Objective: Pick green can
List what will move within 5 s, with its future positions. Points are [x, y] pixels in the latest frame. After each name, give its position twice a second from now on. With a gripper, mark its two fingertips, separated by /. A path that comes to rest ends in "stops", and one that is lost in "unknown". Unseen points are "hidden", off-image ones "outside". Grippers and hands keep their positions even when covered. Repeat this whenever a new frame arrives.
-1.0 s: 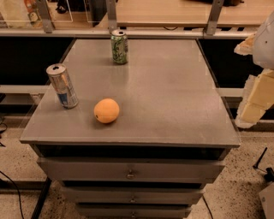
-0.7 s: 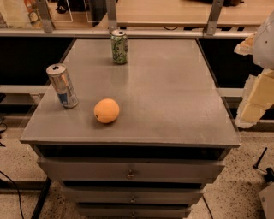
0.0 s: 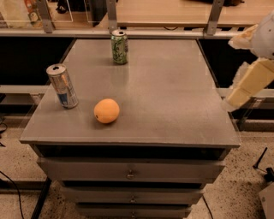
robot gripper with cream fingers: [227, 107]/[230, 43] [210, 96]/[218, 38] [193, 84]/[207, 33] [176, 77]/[195, 30] [160, 73]/[183, 31] [149, 69]/[174, 31] [146, 65]/[173, 28] [135, 52]/[168, 21] [130, 48]/[165, 21] [123, 53]/[153, 25] [116, 56]/[144, 28]

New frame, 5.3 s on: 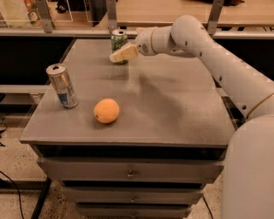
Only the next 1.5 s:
green can: [119, 47] [119, 47] [112, 48] [110, 47]
robot gripper with cream fingers: [112, 58]/[137, 30] [105, 55]/[128, 31] [101, 48]/[113, 35] [100, 45]/[109, 35]

